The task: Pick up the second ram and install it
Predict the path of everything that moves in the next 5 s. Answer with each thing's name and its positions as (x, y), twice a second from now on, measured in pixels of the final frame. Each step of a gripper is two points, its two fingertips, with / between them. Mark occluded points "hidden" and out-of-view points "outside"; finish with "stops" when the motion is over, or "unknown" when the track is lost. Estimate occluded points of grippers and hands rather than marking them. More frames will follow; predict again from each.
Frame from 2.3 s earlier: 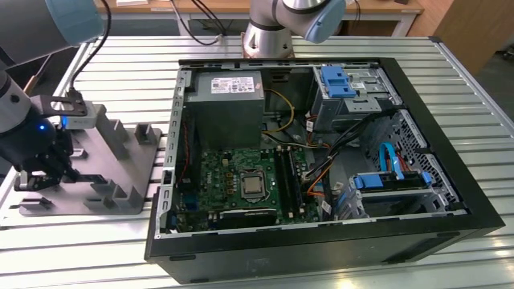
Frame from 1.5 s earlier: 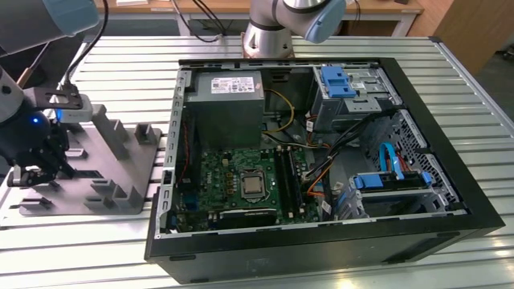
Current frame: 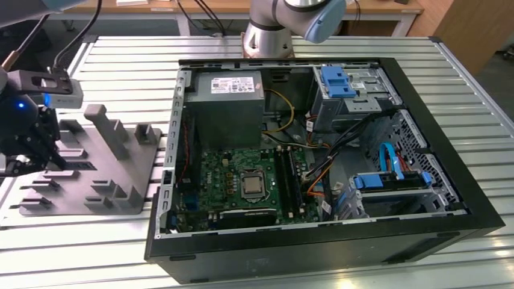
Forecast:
blue RAM stick: (55, 166) (52, 163) (49, 161) (46, 158) (43, 155) (40, 152) (37, 149) (34, 145) (30, 141) (26, 137) (21, 134)
gripper: (63, 170)/(62, 172) (61, 168)/(60, 170) (58, 165)/(57, 167) (56, 163)/(55, 165) (53, 160)/(52, 162) (49, 157)/(48, 159) (46, 154)/(45, 156) (42, 151)/(41, 153) (39, 147)/(38, 149) (35, 144)/(34, 146) (31, 140)/(30, 142)

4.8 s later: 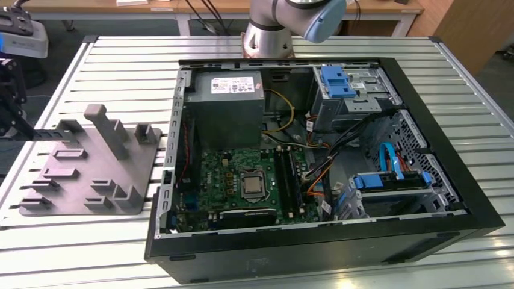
blue RAM stick: (23, 136) (19, 131) (14, 127) (10, 122) (7, 118) (3, 114) (0, 109) (0, 105) (0, 100) (0, 96) (0, 91)
gripper: (33, 141)/(31, 143) (29, 137)/(27, 140) (25, 134)/(23, 136) (20, 130)/(19, 132) (16, 126)/(15, 128) (12, 122)/(11, 124) (8, 117)/(6, 120) (3, 113)/(2, 116) outside outside outside

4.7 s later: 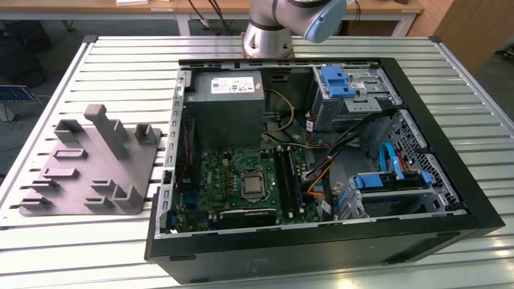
blue RAM stick: (0, 94) (0, 89) (0, 84) (0, 79) (0, 72) (0, 68) (0, 66) (0, 67) (0, 71) (10, 76) (35, 83)
gripper: outside outside outside outside outside outside outside outside outside (18, 87)/(17, 89) (43, 92)/(41, 94)

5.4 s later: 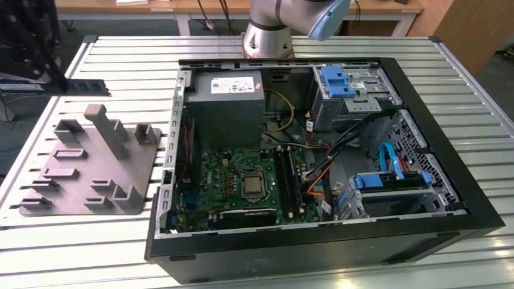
blue RAM stick: (52, 88) (74, 91) (96, 93) (115, 94) (133, 94) (152, 95) (170, 95) (189, 96) (208, 98) (224, 100) (238, 104)
gripper: (62, 96)/(60, 98) (91, 100)/(90, 103) (110, 101)/(109, 103) (128, 101)/(127, 104) (146, 102)/(146, 104) (164, 102)/(163, 104) (180, 102)/(180, 104) (198, 103)/(197, 105) (214, 103)/(214, 106) (230, 107)/(230, 109) (247, 111)/(246, 113)

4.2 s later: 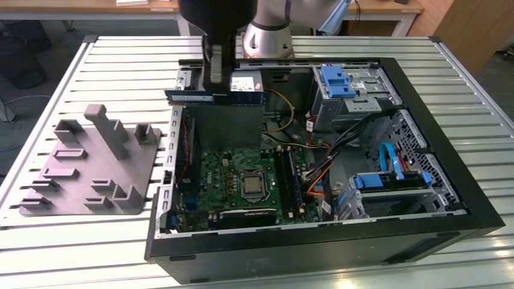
blue RAM stick: (216, 98) (230, 102) (243, 106) (257, 110) (263, 114) (262, 119) (262, 123) (262, 127) (262, 130) (262, 134) (264, 140)
gripper: (221, 104)/(221, 107) (237, 108)/(237, 110) (253, 112)/(253, 114) (267, 116)/(267, 118) (268, 120)/(269, 122) (268, 124)/(268, 126) (268, 127)/(268, 129) (268, 131)/(268, 133) (268, 135)/(268, 136) (268, 138)/(269, 140) (270, 146)/(270, 147)

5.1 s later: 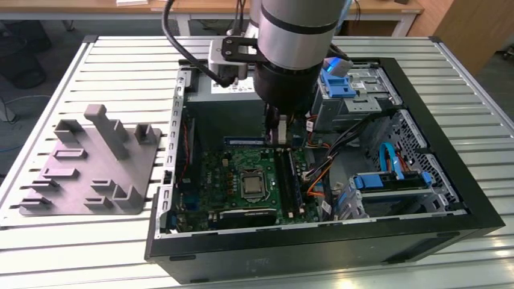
blue RAM stick: (264, 141) (266, 143) (268, 144) (270, 145) (271, 146) stops

